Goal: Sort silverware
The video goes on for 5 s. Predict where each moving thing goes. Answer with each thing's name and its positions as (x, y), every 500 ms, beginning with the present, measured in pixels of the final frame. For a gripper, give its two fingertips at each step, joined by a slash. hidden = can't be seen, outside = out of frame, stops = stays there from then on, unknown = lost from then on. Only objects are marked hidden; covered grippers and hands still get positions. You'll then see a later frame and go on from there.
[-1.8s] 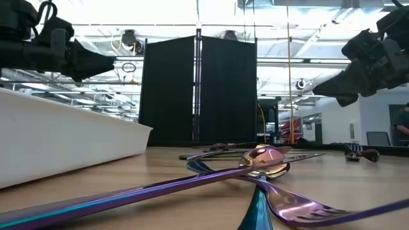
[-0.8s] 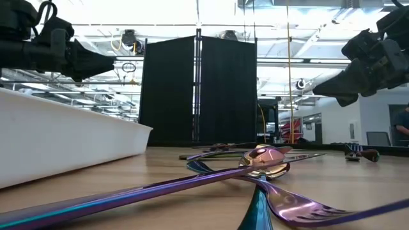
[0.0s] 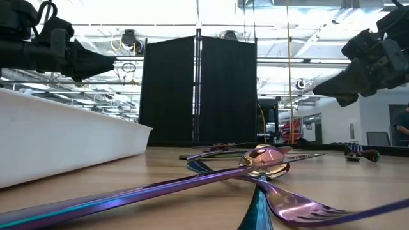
robot's left gripper: (120, 65)/(119, 60) (120, 65)/(119, 60) (120, 65)/(119, 60) (120, 64)/(119, 54) (120, 60)/(117, 47) (138, 46)/(136, 34) (185, 61)/(185, 57) (210, 102)/(209, 100) (214, 127)/(211, 128) (214, 139)/(212, 140) (213, 144)/(211, 146)
robot's right gripper: (315, 89)/(313, 91) (315, 89)/(313, 91) (315, 89)/(313, 91) (310, 62)/(309, 64) (309, 48)/(307, 51) (303, 53)/(302, 55) (287, 31)/(286, 36) (272, 41)/(269, 44) (274, 49)/(271, 52) stops

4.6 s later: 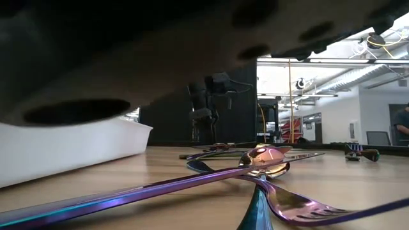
iridescent table knife: (223, 146) (221, 146) (219, 146) (216, 141) (210, 127) (196, 104) (164, 54) (101, 42) hidden hidden hidden
robot's left gripper: (215, 139)/(213, 141) (213, 144)/(211, 146) (212, 145)/(211, 146) (210, 139)/(210, 140) (212, 123)/(212, 123) (191, 104)/(192, 104) (170, 50)/(171, 49) (102, 42)/(104, 41) (47, 35)/(50, 34) outside outside
robot's right gripper: (275, 51)/(271, 54) (275, 51)/(271, 54) (274, 50)/(271, 53) (274, 50)/(271, 53) (274, 49)/(271, 53) (275, 53)/(272, 55) (269, 30)/(267, 35) (273, 35)/(270, 42) (272, 23)/(269, 30) (270, 8)/(266, 15) (270, 10)/(266, 17)

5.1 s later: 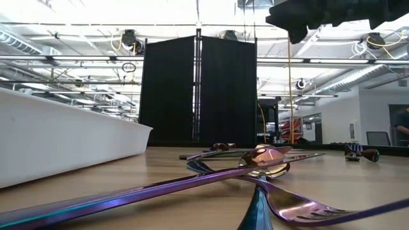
robot's left gripper: outside outside outside outside outside outside (133, 41)/(141, 19) (230, 15)/outside (255, 45)/(261, 32) (285, 93)/(293, 87) (278, 132)/(284, 130)
robot's right gripper: (270, 11)/(267, 19) (270, 13)/(267, 20) (270, 11)/(267, 19) (270, 11)/(267, 18) (270, 11)/(267, 18) (270, 9)/(266, 16) (277, 16)/(272, 25) outside/(315, 13) (325, 21)/(319, 33) (331, 27)/(324, 37) (334, 36)/(328, 45)

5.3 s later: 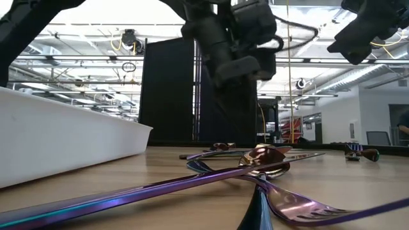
iridescent table knife: (242, 154) (242, 154) (242, 154) (242, 155) (247, 152) (268, 141) (321, 112) (298, 113) (223, 88) (156, 62) (93, 35)
robot's left gripper: (249, 134)/(252, 132) (246, 136)/(249, 137) (247, 149)/(249, 150) (246, 153)/(248, 155) (246, 153)/(247, 154) (268, 137)/(269, 137) (315, 111)/(318, 110) (304, 103)/(306, 101) (227, 84)/(228, 83) (175, 52)/(177, 51) (116, 28)/(118, 27)
robot's right gripper: (336, 40)/(329, 49) (336, 40)/(329, 49) (336, 40)/(329, 50) (336, 41)/(330, 50) (336, 41)/(330, 50) (336, 41)/(330, 50) (337, 41)/(331, 51) (340, 42)/(334, 53) (335, 31)/(328, 41) (330, 17)/(322, 27) outside/(320, 8)

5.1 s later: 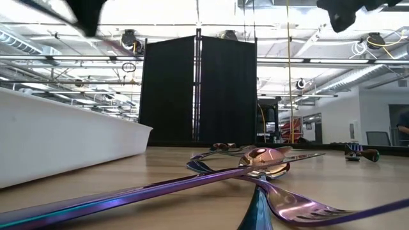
iridescent table knife: (81, 29) (15, 51) hidden hidden hidden hidden hidden hidden hidden hidden hidden
robot's left gripper: (94, 35)/(97, 35) outside/(0, 40) outside outside outside outside outside outside (69, 80)/(71, 85) (205, 90)/(210, 90) (253, 79)/(260, 74)
robot's right gripper: outside/(319, 3) outside outside outside outside outside outside outside (315, 8)/(307, 19) (334, 63)/(330, 72) (350, 86)/(347, 94)

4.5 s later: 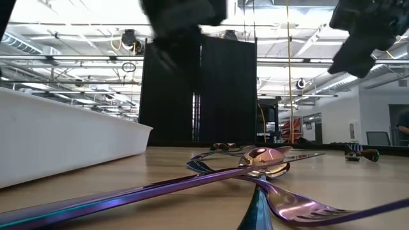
robot's left gripper: (205, 90)/(210, 90) (253, 79)/(260, 74) (266, 99)/(273, 94) (283, 122)/(291, 117) (276, 131)/(283, 126) (278, 132)/(279, 132) (266, 100)/(267, 99) (240, 107)/(244, 105) (235, 110)/(241, 106) stops
robot's right gripper: (334, 63)/(330, 72) (350, 86)/(347, 94) (349, 91)/(346, 98) (349, 92)/(346, 98) (349, 92)/(346, 98) (341, 89)/(339, 95) (316, 71)/(316, 72) (306, 130)/(306, 130) (303, 140)/(303, 140) (307, 141)/(307, 141) (308, 144)/(308, 144)

